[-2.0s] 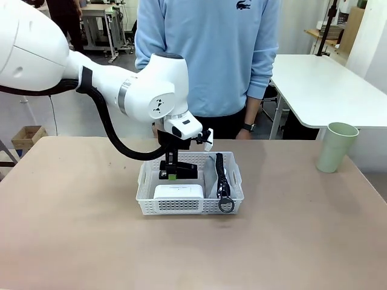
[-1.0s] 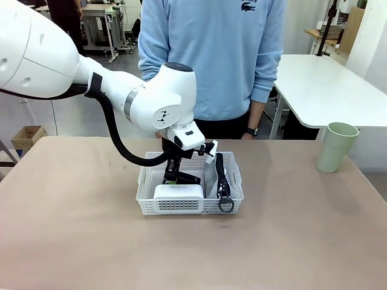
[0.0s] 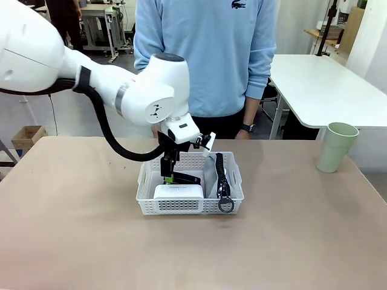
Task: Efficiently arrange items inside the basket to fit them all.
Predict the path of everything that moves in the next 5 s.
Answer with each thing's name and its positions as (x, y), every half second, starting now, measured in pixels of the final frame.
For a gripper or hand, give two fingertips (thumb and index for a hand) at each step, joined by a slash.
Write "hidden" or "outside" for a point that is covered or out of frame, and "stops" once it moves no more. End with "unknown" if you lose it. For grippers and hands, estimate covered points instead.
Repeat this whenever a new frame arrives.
hand on the left: (167, 146)/(161, 155) (170, 143)/(166, 152) (178, 133)/(178, 139) (172, 176)/(171, 184) (167, 158)/(164, 165) (158, 152)/(154, 160) (150, 150)/(145, 159) (149, 151)/(144, 161) (151, 150)/(146, 159) (161, 148)/(155, 158) (166, 147)/(160, 156)
hand on the right: (233, 147)/(237, 156) (231, 145)/(233, 154) (201, 128)/(201, 135) (188, 176)/(187, 184) (192, 162)/(191, 171) (209, 153)/(210, 163) (226, 148)/(229, 158) (227, 148)/(230, 158) (229, 150)/(233, 159) (233, 150)/(236, 159) (236, 151)/(240, 160)
robot's left gripper: (169, 181)/(177, 162) (143, 159)/(149, 136) (35, 138)/(52, 131) outside/(12, 149) outside/(5, 140) outside/(7, 144) stops
robot's right gripper: outside outside outside outside outside outside outside outside outside outside (366, 149)/(360, 164)

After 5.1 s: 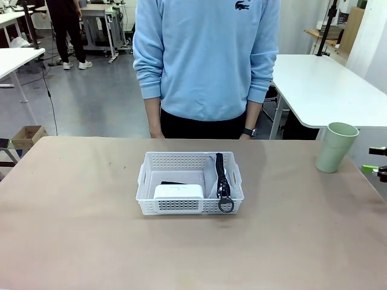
light green cup: (336, 147) (336, 147) (336, 147) (336, 147) (336, 147) (333, 146) (330, 145) (328, 145) stops
robot's right gripper: (366, 151)/(359, 167) (366, 154)/(359, 169) (358, 164)/(351, 178) (345, 167)/(339, 179) (338, 167)/(332, 178) (332, 163)/(326, 173) (326, 159)/(320, 169) (321, 152)/(314, 162) (321, 143)/(315, 152) (315, 141)/(314, 143) (317, 140)/(314, 144)

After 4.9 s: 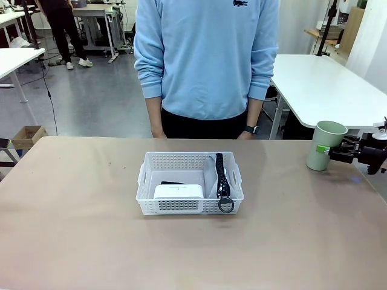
light green cup: (325, 145) (330, 143) (355, 141) (360, 145) (317, 127) (215, 132) (178, 149) (179, 147) (184, 143) (180, 150) (180, 156)
robot's right gripper: (317, 139)/(314, 145) (323, 135)/(319, 145) (345, 136)/(347, 147) (347, 137)/(349, 152) (307, 122)/(310, 142) (211, 127)/(209, 149) (175, 141)/(170, 162) (174, 142)/(169, 163) (180, 139)/(175, 155) (175, 146)/(172, 163) (174, 153)/(172, 169)

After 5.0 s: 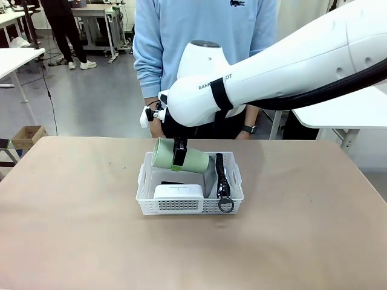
light green cup: (180, 156) (178, 162) (177, 167) (176, 169) (177, 169) (176, 171) (175, 173) stops
robot's right gripper: (174, 153)/(172, 169) (173, 158)/(171, 174) (172, 163)/(170, 178) (170, 165)/(168, 180) (171, 164)/(169, 181) (171, 163)/(170, 180) (174, 154)/(172, 171) (193, 130)/(187, 143) (193, 130)/(187, 143) (195, 128)/(188, 139) (212, 128)/(205, 138)

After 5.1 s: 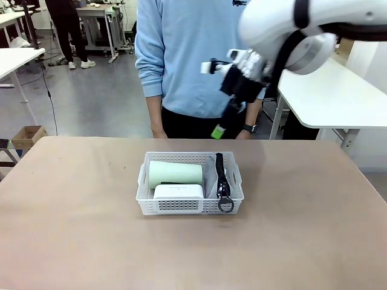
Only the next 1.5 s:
robot's right gripper: (223, 128)/(216, 136) (294, 122)/(292, 115) (328, 137)/(331, 117) (328, 130)/(331, 111)

